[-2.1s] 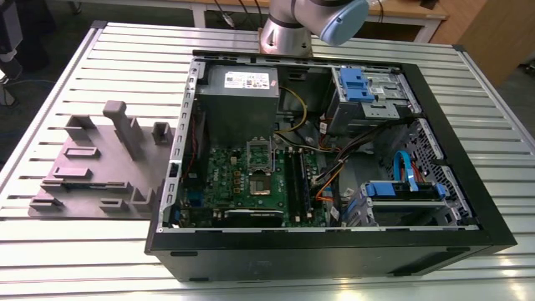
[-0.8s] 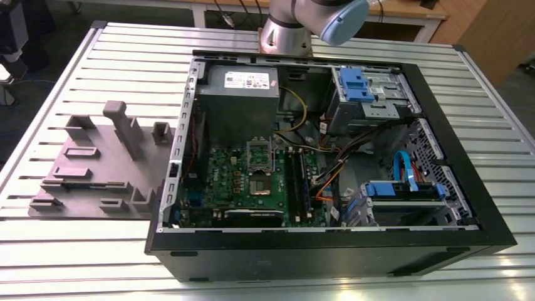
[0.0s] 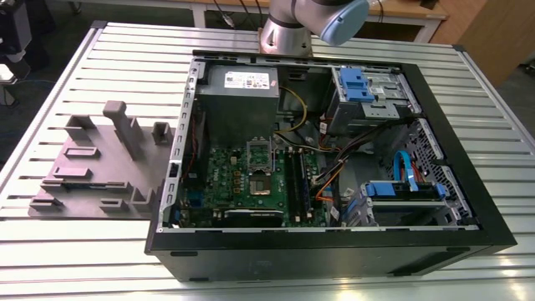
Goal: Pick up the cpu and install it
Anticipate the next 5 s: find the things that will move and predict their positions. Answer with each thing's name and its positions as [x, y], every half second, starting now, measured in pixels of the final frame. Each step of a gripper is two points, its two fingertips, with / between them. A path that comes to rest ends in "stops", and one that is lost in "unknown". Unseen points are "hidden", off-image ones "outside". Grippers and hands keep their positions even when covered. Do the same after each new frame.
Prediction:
square silver CPU: [3, 74] [4, 74] [6, 74] [7, 74] [9, 74] [10, 75] [11, 75] [13, 75] stops
gripper: [23, 83]/outside [25, 83]/outside [26, 83]/outside [28, 83]/outside [30, 83]/outside [31, 83]/[1, 82] [33, 83]/[3, 82] [34, 83]/[4, 82] stops

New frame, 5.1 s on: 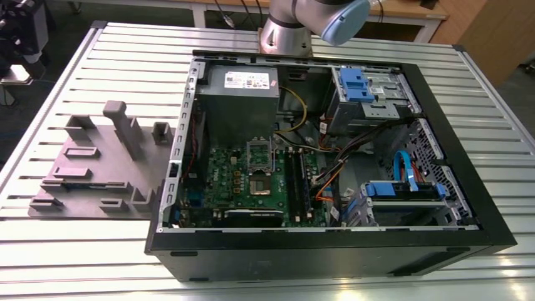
square silver CPU: [17, 75] [18, 75] [21, 76] [25, 76] [27, 76] [29, 76] [32, 76] [34, 76] [38, 77] [43, 77] [46, 77]
gripper: [38, 83]/[8, 82] [40, 83]/[10, 82] [43, 83]/[13, 82] [47, 83]/[17, 82] [52, 83]/[22, 82] [54, 84]/[24, 83] [55, 84]/[25, 83] [55, 84]/[25, 83] [60, 84]/[30, 83] [64, 84]/[34, 83] [68, 84]/[38, 83]

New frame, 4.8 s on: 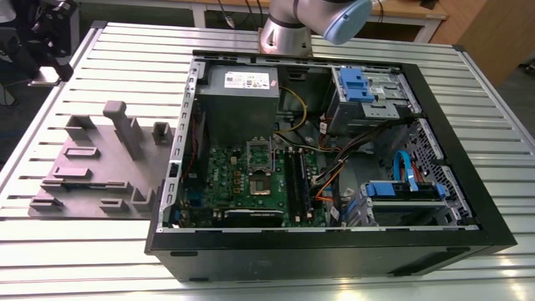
square silver CPU: [45, 77] [48, 77] [51, 77] [53, 77] [55, 78] [61, 78] [65, 78] [69, 78] [73, 78] [78, 78] [82, 79]
gripper: [66, 84]/[37, 83] [70, 84]/[40, 83] [73, 84]/[44, 83] [75, 85]/[46, 84] [77, 86]/[47, 85] [81, 86]/[52, 85] [87, 86]/[57, 85] [87, 85]/[58, 84] [92, 85]/[63, 84] [98, 85]/[69, 84] [102, 85]/[73, 84]

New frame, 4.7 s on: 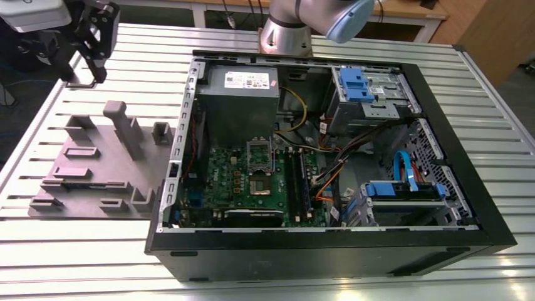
square silver CPU: [80, 79] [83, 79] [86, 79] [89, 79] [91, 79] [93, 79] [95, 79] [96, 79] [98, 79] stops
gripper: [100, 85]/[71, 84] [103, 85]/[74, 84] [106, 85]/[77, 84] [108, 85]/[79, 84] [110, 85]/[81, 84] [112, 85]/[83, 84] [114, 85]/[85, 84] [116, 85]/[87, 84] [117, 85]/[88, 84] stops

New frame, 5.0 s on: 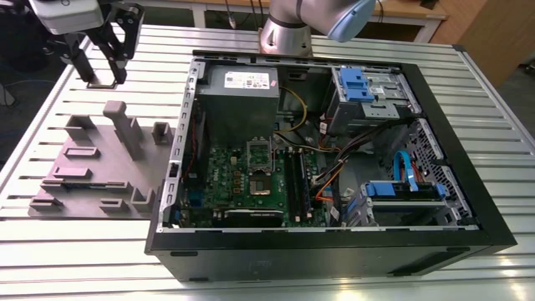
square silver CPU: [102, 79] [104, 79] [106, 79] [108, 79] [110, 79] [112, 79] [114, 79] [116, 79] [118, 79] stops
gripper: [121, 85]/[92, 84] [123, 85]/[94, 84] [125, 85]/[96, 84] [127, 85]/[98, 84] [129, 85]/[100, 84] [130, 86]/[101, 85] [132, 86]/[103, 85] [134, 86]/[105, 85] [136, 86]/[107, 85] stops

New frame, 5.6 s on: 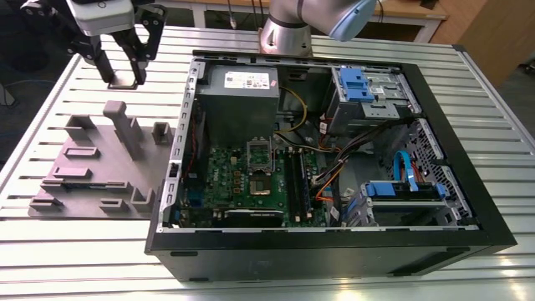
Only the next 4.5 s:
square silver CPU: [123, 80] [124, 80] [126, 80] [128, 80] [131, 80] [133, 80] [134, 80] [135, 80] stops
gripper: [141, 86]/[112, 85] [142, 86]/[114, 85] [144, 86]/[116, 85] [146, 86]/[118, 85] [149, 86]/[120, 85] [150, 86]/[122, 85] [152, 86]/[124, 85] [153, 86]/[125, 85] stops

